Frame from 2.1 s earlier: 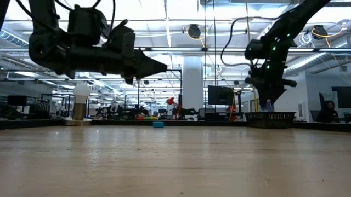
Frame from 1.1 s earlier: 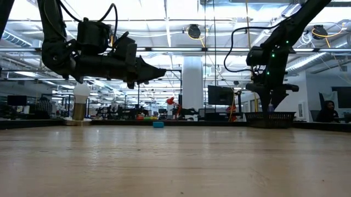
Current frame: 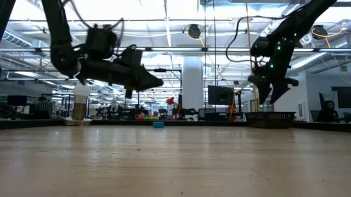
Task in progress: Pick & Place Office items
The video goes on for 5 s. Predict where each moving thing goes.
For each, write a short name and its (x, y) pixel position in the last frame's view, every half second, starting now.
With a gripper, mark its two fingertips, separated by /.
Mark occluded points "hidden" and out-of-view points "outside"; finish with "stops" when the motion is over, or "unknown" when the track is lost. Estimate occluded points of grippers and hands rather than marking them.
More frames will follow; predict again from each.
teal eraser block: (159, 124) (159, 124) (159, 124) (159, 120) (163, 98) (167, 77) (172, 55) (174, 40) (173, 37) (173, 39) (201, 43)
robot's left gripper: (163, 83)/(164, 82) (164, 98)/(172, 97) (152, 115)/(170, 112) (151, 125)/(166, 127) (151, 126)/(159, 127) (151, 111)/(158, 110) (170, 62)/(170, 55) (173, 47)/(172, 40) (173, 45)/(172, 37) (173, 45)/(172, 37) (174, 56)/(172, 43)
robot's right gripper: (260, 104)/(269, 104) (241, 95)/(242, 95) (231, 91)/(232, 91) (230, 89)/(230, 89) (230, 89)/(230, 89) (229, 94)/(230, 94) (198, 48)/(199, 60) (184, 30)/(181, 50) (178, 22)/(175, 41) (169, 24)/(168, 40) (173, 22)/(172, 31)

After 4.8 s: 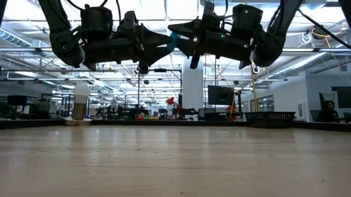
teal eraser block: (173, 41) (242, 46) (330, 26) hidden hidden hidden hidden hidden hidden hidden hidden
robot's left gripper: (173, 48)/(172, 38) (173, 56)/(170, 43) (173, 56)/(171, 49) (174, 53)/(173, 48) (175, 53)/(174, 49) (175, 56)/(174, 51) (169, 58)/(169, 56) (139, 60)/(139, 60) (112, 70)/(112, 70) (103, 60)/(103, 60) (94, 63)/(94, 63)
robot's right gripper: (169, 26)/(168, 35) (208, 36)/(208, 44) outside outside outside outside outside (226, 68)/(226, 68) (241, 67)/(241, 67) (254, 74)/(254, 74) (262, 67)/(262, 67)

